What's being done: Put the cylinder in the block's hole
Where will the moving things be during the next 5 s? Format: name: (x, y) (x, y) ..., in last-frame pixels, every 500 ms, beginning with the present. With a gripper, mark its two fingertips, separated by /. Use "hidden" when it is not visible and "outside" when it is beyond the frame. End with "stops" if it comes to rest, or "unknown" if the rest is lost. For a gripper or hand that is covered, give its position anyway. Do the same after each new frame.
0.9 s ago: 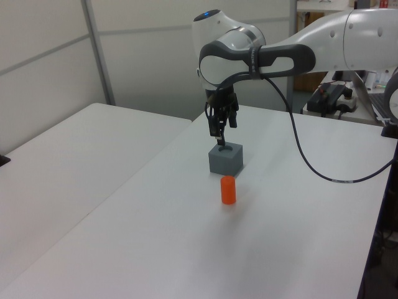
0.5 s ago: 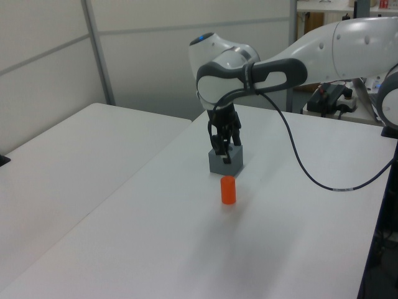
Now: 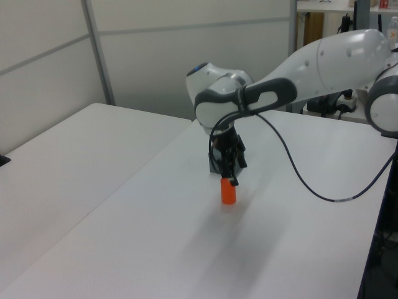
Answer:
orange cylinder: (228, 190) (228, 190) (228, 191) (223, 182) (226, 148) (227, 135) (229, 134) (231, 139) (231, 140) (230, 141) (226, 142)
gripper: (244, 168)/(236, 184) (236, 179)/(230, 197) (235, 181)/(230, 195) (231, 180)/(228, 189) (231, 143)/(225, 151) (236, 125)/(228, 131) (238, 132)/(230, 137) (240, 137)/(232, 143) (240, 137)/(232, 142) (239, 137)/(231, 143) (241, 131)/(226, 142)

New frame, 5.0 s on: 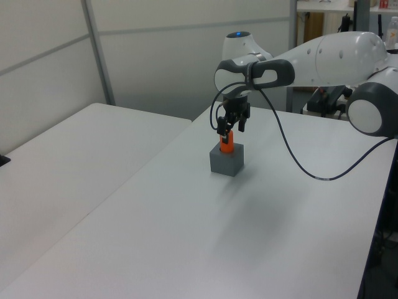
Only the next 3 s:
gripper: (241, 131)/(226, 142) (237, 118)/(222, 130) stops

